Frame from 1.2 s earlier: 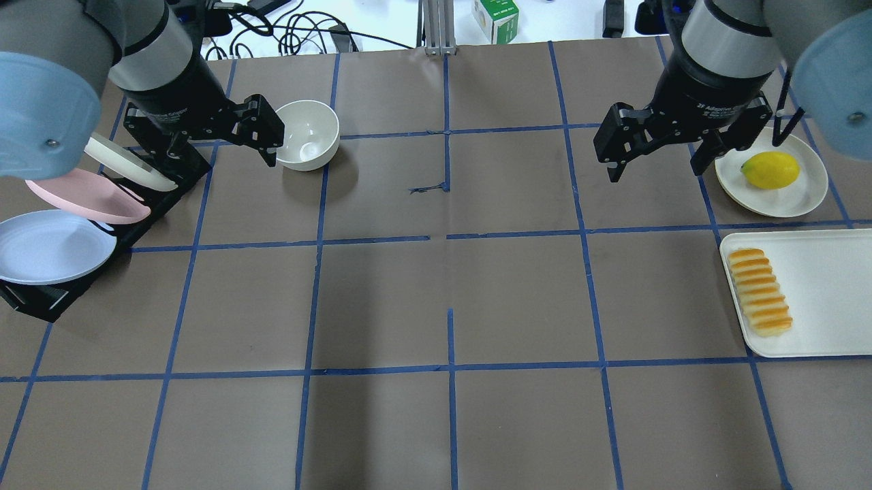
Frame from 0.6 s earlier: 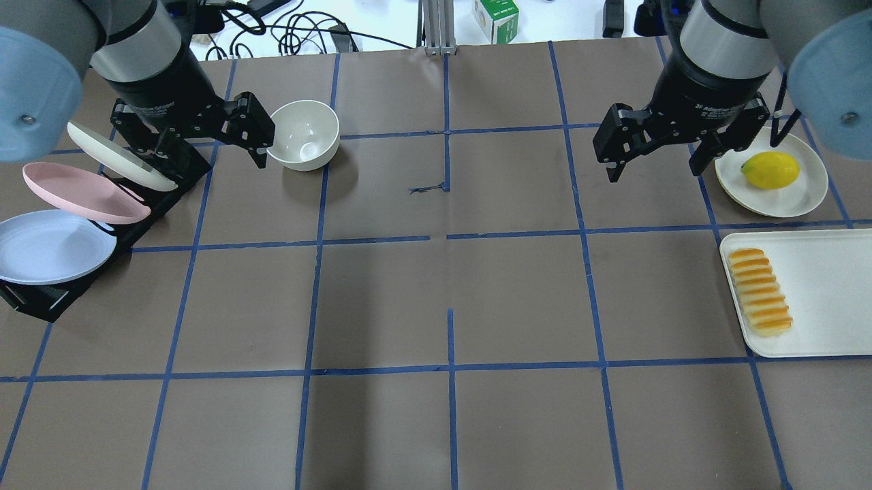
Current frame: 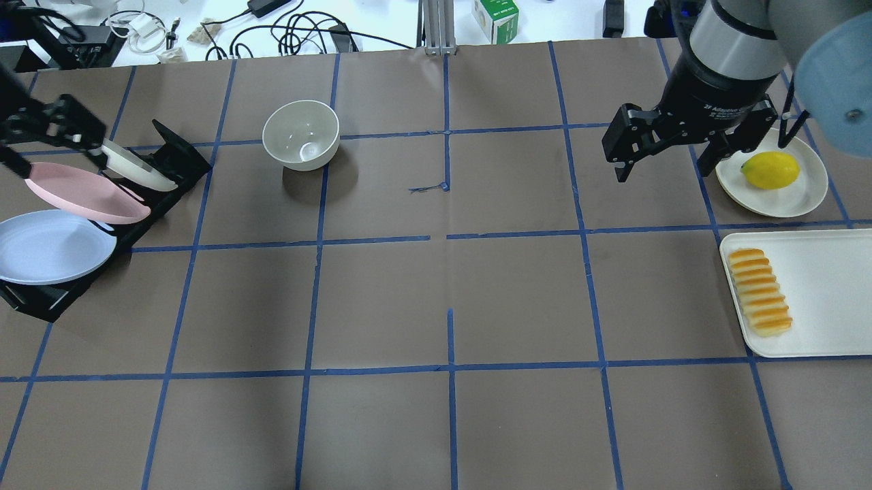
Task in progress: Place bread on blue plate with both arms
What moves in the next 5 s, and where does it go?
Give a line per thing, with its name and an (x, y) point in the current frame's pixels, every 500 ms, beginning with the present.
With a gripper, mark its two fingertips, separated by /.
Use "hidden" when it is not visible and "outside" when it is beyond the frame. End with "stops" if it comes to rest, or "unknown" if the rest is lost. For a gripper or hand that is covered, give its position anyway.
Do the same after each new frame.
blue plate: (52, 246) (52, 246) (52, 246) (52, 247) (51, 250) (50, 253) (38, 264) (59, 288) (182, 267) (330, 240) (411, 238)
ridged golden bread: (760, 291) (760, 291) (760, 291) (760, 291) (760, 291) (760, 291) (760, 291) (765, 291) (790, 272) (794, 223) (701, 182)
robot's left gripper: (37, 172)/(108, 164) outside outside outside outside outside outside outside (126, 262)/(126, 262) (275, 232)/(275, 232) (365, 236)/(365, 236)
robot's right gripper: (622, 176)/(697, 172) (697, 183)/(768, 184) (736, 211)/(801, 210) (744, 242)/(804, 242) (753, 267)/(809, 264) (747, 272)/(798, 269) (737, 278)/(786, 276) (744, 282)/(773, 281) (778, 266)/(787, 265) (801, 211)/(808, 211) (689, 162)/(695, 162)

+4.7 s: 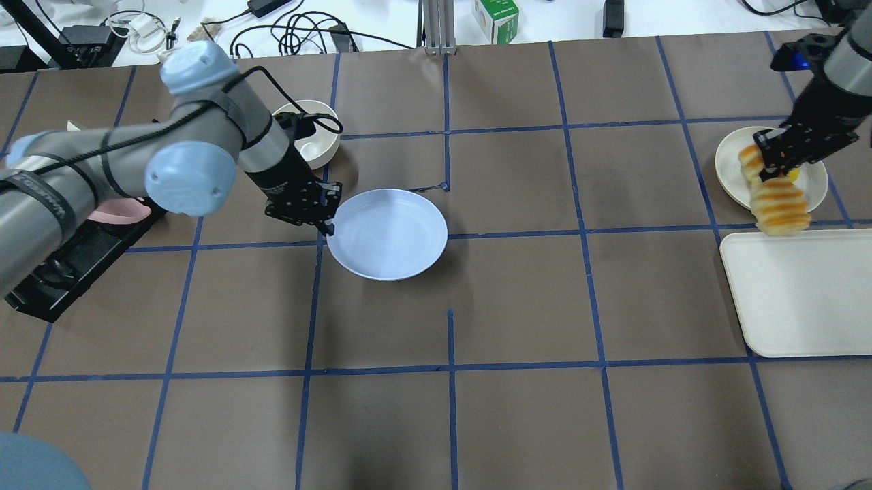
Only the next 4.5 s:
blue plate: (387, 234) (431, 240) (441, 239) (446, 238) stops
ridged golden bread: (774, 192) (643, 175) (568, 191) (501, 211) (454, 229) (446, 244) (454, 241) stops
robot's left gripper: (327, 232)/(327, 232) (379, 240)/(379, 240) (397, 232)/(397, 232) (336, 198)/(373, 192) (284, 176)/(335, 168) (232, 165)/(294, 161) (206, 164)/(275, 161) stops
robot's right gripper: (764, 181)/(770, 181) (636, 157)/(642, 157) (540, 163)/(546, 163) (476, 185)/(481, 184) (451, 208)/(456, 208) (438, 226)/(448, 226) (422, 227)/(469, 226) (445, 200)/(495, 199) (533, 162)/(592, 167) (590, 160)/(659, 163)

